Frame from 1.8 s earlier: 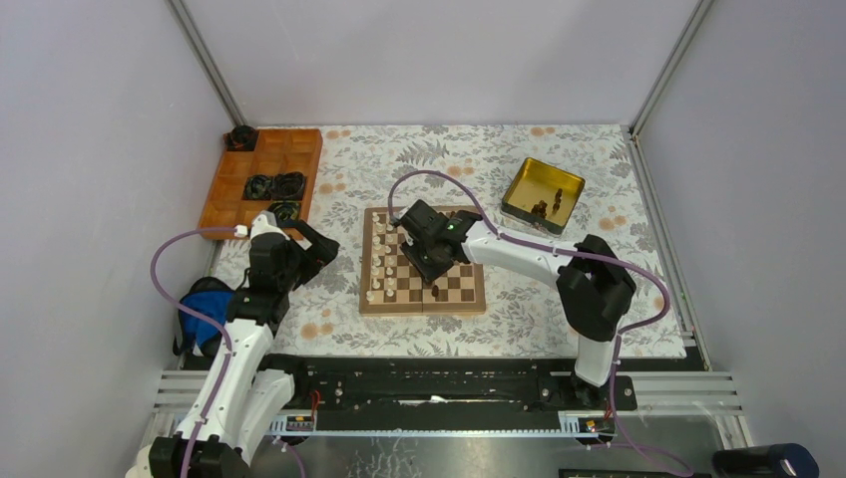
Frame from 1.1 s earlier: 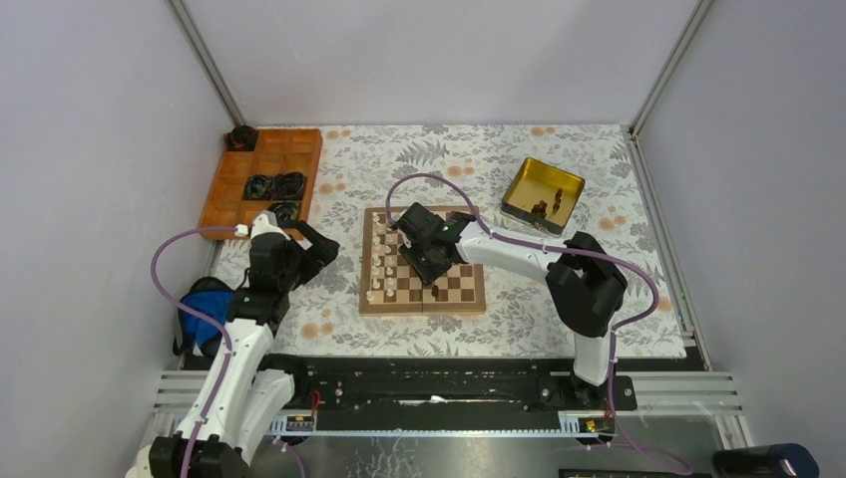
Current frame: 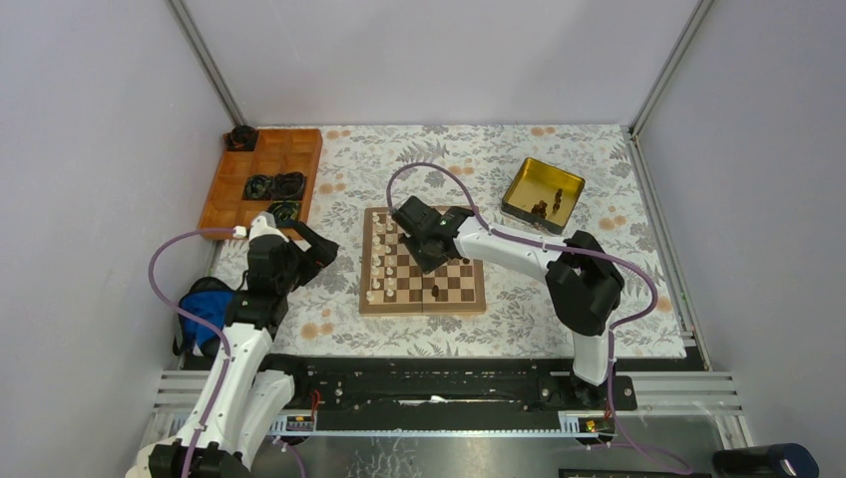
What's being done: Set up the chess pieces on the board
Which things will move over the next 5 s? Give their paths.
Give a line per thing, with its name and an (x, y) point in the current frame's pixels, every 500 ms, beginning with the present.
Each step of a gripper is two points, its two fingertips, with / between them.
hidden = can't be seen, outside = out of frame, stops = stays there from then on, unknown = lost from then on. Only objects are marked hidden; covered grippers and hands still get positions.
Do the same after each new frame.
robot's right gripper: (427, 267)/(428, 266) (441, 252)/(443, 251) (451, 253)/(453, 253) (455, 255)/(457, 255) (454, 255)/(456, 254) (452, 256)/(454, 255) (452, 256)/(455, 255) (450, 256)/(456, 254) (449, 253)/(456, 250) (432, 260)/(441, 255) (432, 282)/(443, 275)

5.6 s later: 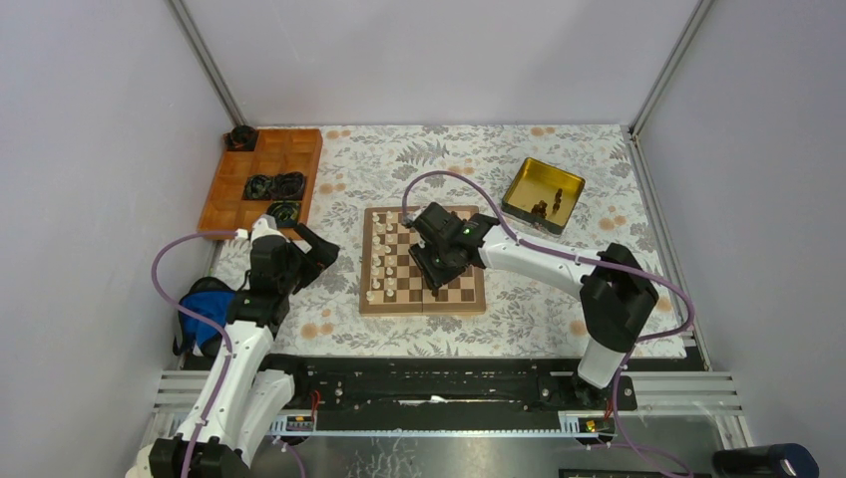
dark chess piece: (435, 290) (435, 290) hidden hidden hidden (465, 269) stops
robot's right gripper: (430, 287)/(440, 280) (430, 292)/(439, 286) (434, 290)/(436, 289) (447, 281)/(449, 280) (460, 270)/(462, 268) (466, 262)/(468, 262) (465, 264)/(467, 263) (467, 267)/(469, 266) stops

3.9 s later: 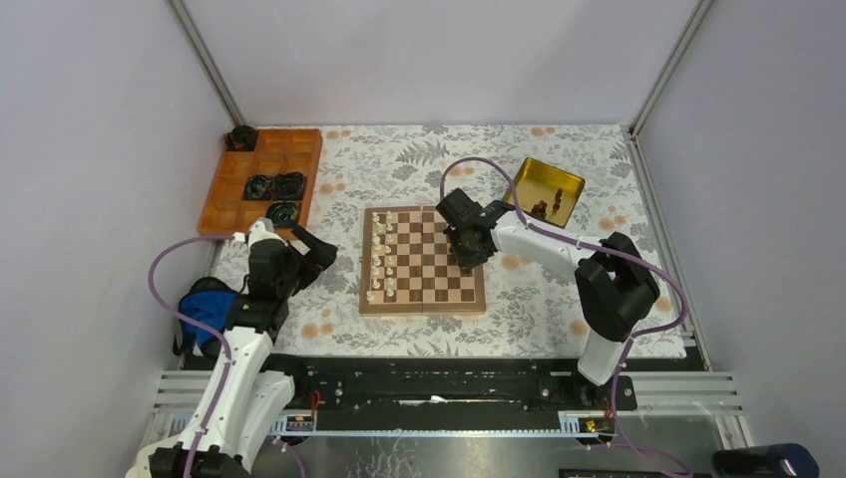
robot's left gripper: (309, 268)/(334, 246) (309, 268)/(334, 247) (309, 268)/(334, 247) (309, 268)/(334, 247) (309, 269)/(334, 248) (308, 242)/(334, 220) (327, 205)/(351, 184) (344, 216)/(364, 197) (342, 204)/(355, 194) stops
robot's right gripper: (466, 267)/(468, 266) (466, 267)/(468, 266) (465, 270)/(470, 269) (464, 272)/(472, 270) (461, 263)/(470, 260) (464, 221)/(499, 213) (499, 176)/(537, 178) (511, 185)/(544, 192) (533, 187)/(561, 196) (538, 184)/(562, 194) (545, 187)/(566, 196)

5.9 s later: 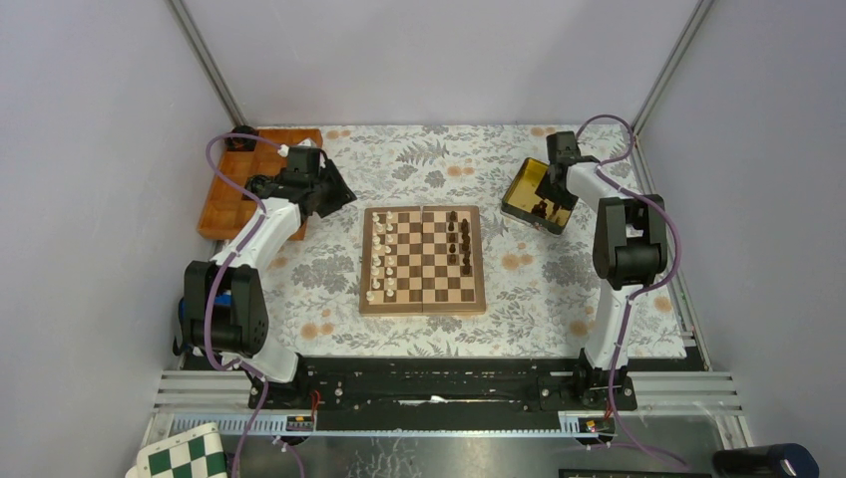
robot's right gripper: (547, 198)/(563, 206) (551, 199)/(564, 205) (553, 202)/(561, 206) (555, 202)/(563, 206) (557, 202)/(563, 206) (555, 201)/(567, 207) (558, 201)/(566, 205) (560, 202)/(564, 204) (562, 201)/(565, 202) (554, 184)/(558, 185) (509, 183)/(513, 183)

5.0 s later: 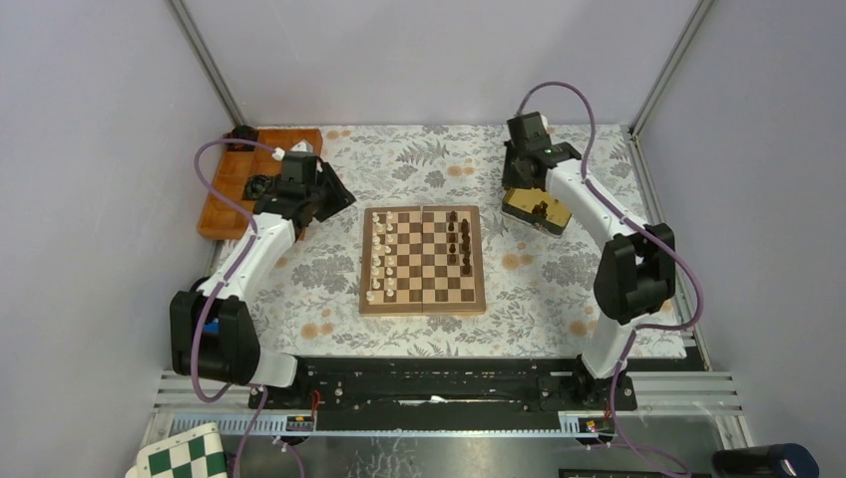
dark chess piece: hidden (478, 199) (465, 210) stops
robot's right gripper: (507, 183)/(511, 183) (471, 199)/(475, 198) (464, 208)/(468, 207) (463, 210)/(466, 209) (462, 211)/(465, 210) (461, 210)/(465, 210) (458, 211)/(469, 210) (458, 198)/(471, 196) (522, 170)/(543, 176) (541, 191)/(561, 199) (540, 199)/(556, 206)

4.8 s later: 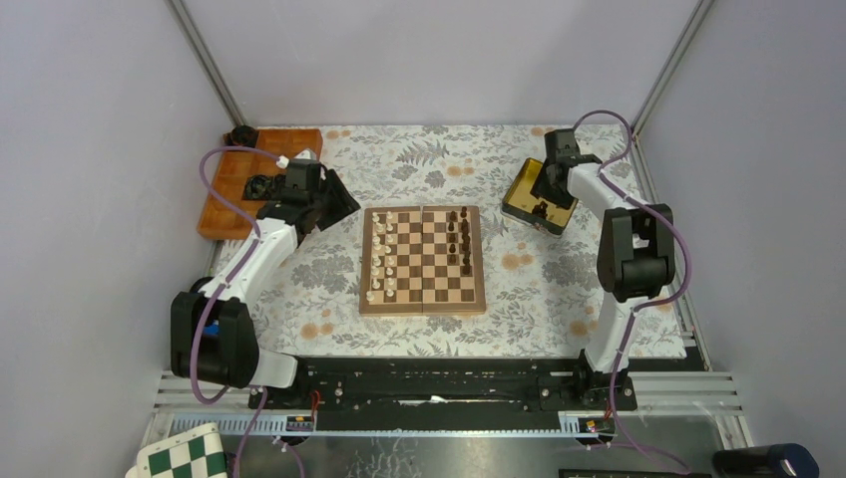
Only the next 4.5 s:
robot's right gripper: (540, 197)/(558, 205) (541, 201)/(554, 207) (544, 203)/(554, 208) (545, 208)/(549, 210) (546, 206)/(550, 207) (548, 195)/(552, 197) (544, 181)/(547, 183) (491, 227)/(495, 227) (462, 278)/(466, 277) (463, 289)/(467, 288)

